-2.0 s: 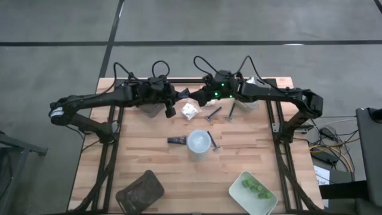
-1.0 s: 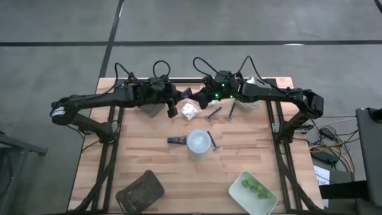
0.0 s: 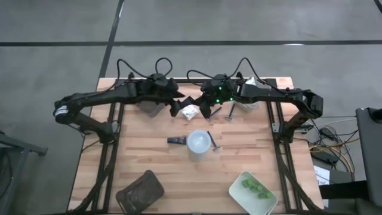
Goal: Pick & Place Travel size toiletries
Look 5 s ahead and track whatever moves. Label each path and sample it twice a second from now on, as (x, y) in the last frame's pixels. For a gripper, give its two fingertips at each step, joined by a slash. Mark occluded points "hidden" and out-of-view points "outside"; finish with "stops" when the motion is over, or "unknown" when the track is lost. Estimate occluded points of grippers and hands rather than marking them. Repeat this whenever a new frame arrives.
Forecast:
dark toiletry tube: (185, 103) (185, 103) (185, 103) (178, 100) (163, 95) (149, 92) (146, 94) (147, 95) (151, 95) (157, 96) (160, 97)
robot's left gripper: (185, 95)/(188, 103) (191, 96)/(193, 102) (190, 99)/(191, 100) (185, 96)/(185, 96) (164, 85)/(165, 85) (150, 87)/(150, 87) (147, 88)/(147, 88) (149, 89)/(149, 89) (152, 88)/(152, 88) (161, 90)/(161, 90) (165, 90)/(165, 90)
robot's right gripper: (193, 102)/(193, 102) (192, 103)/(192, 103) (192, 103)/(192, 103) (192, 102)/(193, 101) (194, 99)/(196, 95) stops

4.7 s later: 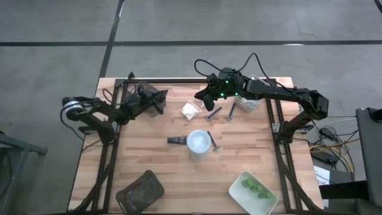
robot's left gripper: (163, 90)/(163, 90) (165, 90)/(166, 90) (164, 90)/(166, 92) (162, 86)/(164, 88) (170, 95)/(171, 97) (173, 114)/(173, 117) (175, 127)/(175, 130) (176, 136)/(176, 138) (176, 137)/(176, 139) stops
robot's right gripper: (195, 96)/(196, 95) (195, 97)/(196, 94) (195, 95)/(196, 93) (195, 94)/(196, 93) (195, 94)/(196, 93) (197, 95)/(199, 92) (208, 103)/(210, 99) (209, 105)/(210, 103) stops

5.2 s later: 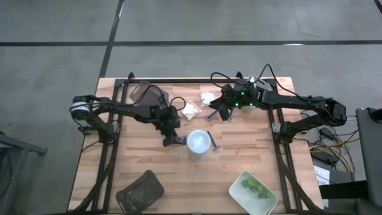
dark toiletry tube: (177, 140) (175, 137) (175, 139) (176, 137) (178, 119) (184, 101) (191, 89) (199, 83) (202, 83) stops
robot's left gripper: (178, 135)/(178, 142) (176, 133)/(175, 142) (176, 134)/(176, 140) (177, 136)/(177, 138) (177, 118)/(178, 120) (180, 100)/(182, 102) (185, 85)/(187, 87) (196, 82)/(198, 83) (200, 85)/(202, 87) stops
robot's right gripper: (209, 106)/(210, 103) (209, 106)/(210, 103) (209, 105)/(210, 103) (210, 105)/(210, 104) (208, 102)/(208, 101) (206, 100)/(207, 97) (205, 92)/(206, 89) (205, 89)/(206, 86) (207, 84)/(208, 82) stops

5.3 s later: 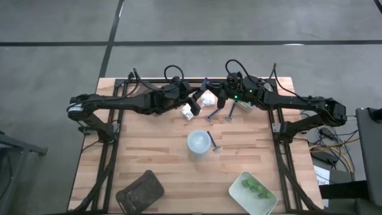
dark toiletry tube: (204, 87) (203, 96) (202, 103) (202, 108) (201, 108) (199, 108) (189, 103) (167, 100) (158, 99) (155, 100) (153, 102)
robot's left gripper: (200, 87)/(203, 91) (200, 92)/(203, 97) (200, 91)/(203, 96) (202, 97)/(202, 99) (203, 97)/(203, 98) (200, 100)/(200, 100) (190, 94)/(190, 94) (168, 89)/(168, 89) (156, 92)/(156, 92) (151, 94)/(151, 94) (150, 96)/(150, 97)
robot's right gripper: (207, 85)/(207, 85) (206, 94)/(206, 94) (206, 102)/(206, 102) (206, 102)/(206, 102) (206, 102)/(206, 102) (206, 103)/(206, 100) stops

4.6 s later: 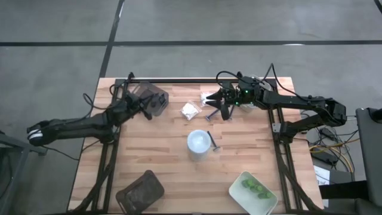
robot's left gripper: (151, 95)/(151, 95) (150, 97)/(150, 97) (149, 98)/(149, 98) (151, 99)/(151, 99) (154, 99)/(155, 99) (156, 100)/(156, 100) (156, 100)/(157, 101) (157, 101)/(158, 102) (157, 100)/(158, 101) (157, 97)/(158, 99) (165, 98)/(166, 100)

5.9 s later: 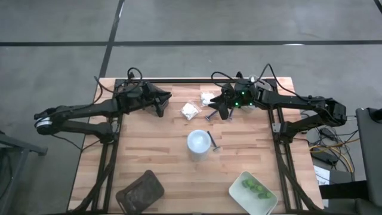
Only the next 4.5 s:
robot's left gripper: (170, 92)/(171, 94) (176, 91)/(176, 93) (178, 103)/(178, 105) (173, 109)/(172, 112) (156, 112)/(155, 115) (152, 118)/(151, 120) stops
robot's right gripper: (209, 105)/(210, 101) (215, 99)/(218, 96) (208, 101)/(212, 97) (208, 96)/(211, 92) (209, 96)/(213, 92) (208, 97)/(214, 92) (209, 99)/(215, 93) (208, 97)/(213, 93) (209, 101)/(215, 96) (209, 103)/(214, 98)

